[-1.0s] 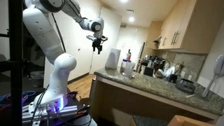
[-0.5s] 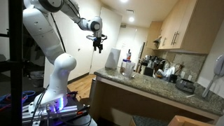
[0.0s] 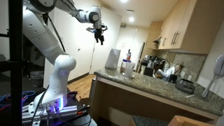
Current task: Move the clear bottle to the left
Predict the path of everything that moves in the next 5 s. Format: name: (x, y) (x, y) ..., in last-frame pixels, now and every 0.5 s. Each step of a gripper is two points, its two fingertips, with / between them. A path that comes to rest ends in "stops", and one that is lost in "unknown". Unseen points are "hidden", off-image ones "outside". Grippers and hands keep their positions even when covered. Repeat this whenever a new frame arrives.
robot gripper: (102, 45)/(97, 43) (115, 39)/(112, 37) (120, 41)/(119, 40) (127, 45)/(128, 44) (127, 49)/(128, 47) (126, 54)/(129, 52) (126, 60)/(129, 57) (125, 64)/(128, 61) stops

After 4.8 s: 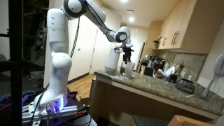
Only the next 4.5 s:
clear plastic bottle: (129, 70) (129, 70) (129, 70) (127, 70) (123, 67) (116, 65) (110, 65) stops
robot gripper: (126, 64)/(129, 61) (127, 66)/(130, 64) (127, 69)/(129, 66) (125, 68)/(127, 66) (123, 63)/(124, 62) (116, 61)/(117, 60) (110, 62)/(111, 61) (110, 62)/(111, 61) (110, 61)/(111, 60) (110, 60)/(111, 59)

